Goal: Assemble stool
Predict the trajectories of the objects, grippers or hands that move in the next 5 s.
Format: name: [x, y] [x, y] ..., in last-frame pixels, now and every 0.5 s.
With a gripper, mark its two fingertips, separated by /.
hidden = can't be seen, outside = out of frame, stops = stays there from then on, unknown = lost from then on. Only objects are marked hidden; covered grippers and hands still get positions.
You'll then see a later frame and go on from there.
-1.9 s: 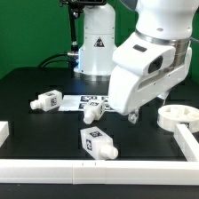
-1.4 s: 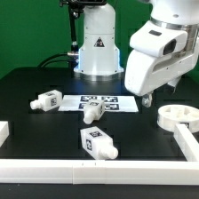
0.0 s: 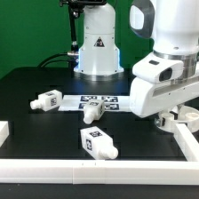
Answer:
round white stool seat: [181, 119] [154, 117] [158, 123] [157, 133] [157, 143] [161, 150] stops
gripper: [161, 125]/[171, 121] [137, 120]/[148, 116] [136, 128]/[148, 123] [127, 143]/[141, 138] [125, 146]/[139, 141] [135, 157]/[150, 153] [133, 162]/[154, 156] [122, 142]/[154, 134] [117, 132]/[150, 124] [89, 136]/[119, 127] [81, 149]/[111, 140]

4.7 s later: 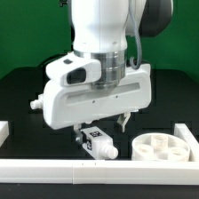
white stool leg: [98, 143] [99, 143] [101, 125] [107, 120] [121, 115] [135, 109] [133, 105] [135, 111] [140, 116] stops
gripper: [84, 141]/[115, 133] [86, 148]/[107, 141] [90, 131]/[104, 126] [98, 123]/[107, 118] [134, 111]/[133, 106] [140, 109]/[133, 105] [135, 108]/[122, 105] [139, 116]/[125, 114] [148, 118]/[134, 117] [154, 106]/[128, 103] [164, 106]/[149, 102]

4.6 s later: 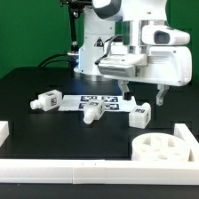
gripper: [155, 105]/[130, 101] [165, 105]/[154, 100] [160, 105]/[163, 100] [144, 108]/[167, 103] [128, 109]/[160, 106] [131, 108]/[162, 107] [122, 103]/[153, 106] [121, 113]/[151, 109] [120, 114]/[149, 110] [121, 111]/[150, 112] [123, 112]/[151, 114]

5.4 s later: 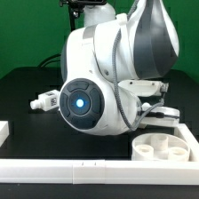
white stool leg: [140, 116] [140, 111] [141, 101] [147, 87] [155, 83] [164, 88] [180, 99] [180, 107] [180, 115] [182, 124] [181, 129]
gripper: [123, 117]/[151, 119] [130, 117]/[144, 118] [134, 96]/[150, 95] [139, 81]/[156, 78] [138, 85]/[157, 82] [152, 79]/[173, 76] [167, 89]/[188, 87] [175, 98]/[194, 96] [171, 106]/[190, 105] [170, 114]/[189, 113] [171, 122]/[190, 120]

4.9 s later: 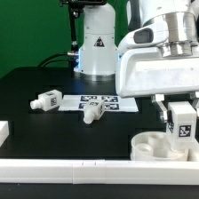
white stool leg: [182, 129] [179, 131] [179, 132] [181, 132] [181, 132] [181, 132] [182, 132] [182, 132] [182, 133] [186, 134] [186, 134]
gripper: [170, 121]/[189, 119] [171, 122]/[190, 120] [163, 123]/[197, 120] [166, 122]/outside [169, 121]/outside [162, 119]/outside [169, 118]/outside [178, 119]/[197, 123] [186, 121]/[194, 127] [186, 119]/outside [173, 115]/outside

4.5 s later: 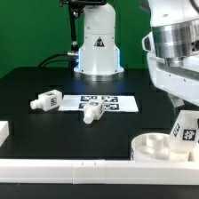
round white stool seat: [160, 151] [160, 151] [160, 151] [159, 151] [156, 150] stops
white stool leg: [186, 134] [186, 134] [186, 134] [185, 135] [180, 136] [179, 136] stops
gripper: [186, 119]/outside [173, 115]/outside [176, 114]/outside [174, 118]/outside [185, 125]/[191, 114] [176, 124]/[186, 112] [175, 125]/[186, 114] [166, 123]/[194, 115] [156, 128]/[192, 121] [158, 129]/[197, 123] [163, 133]/[191, 129]

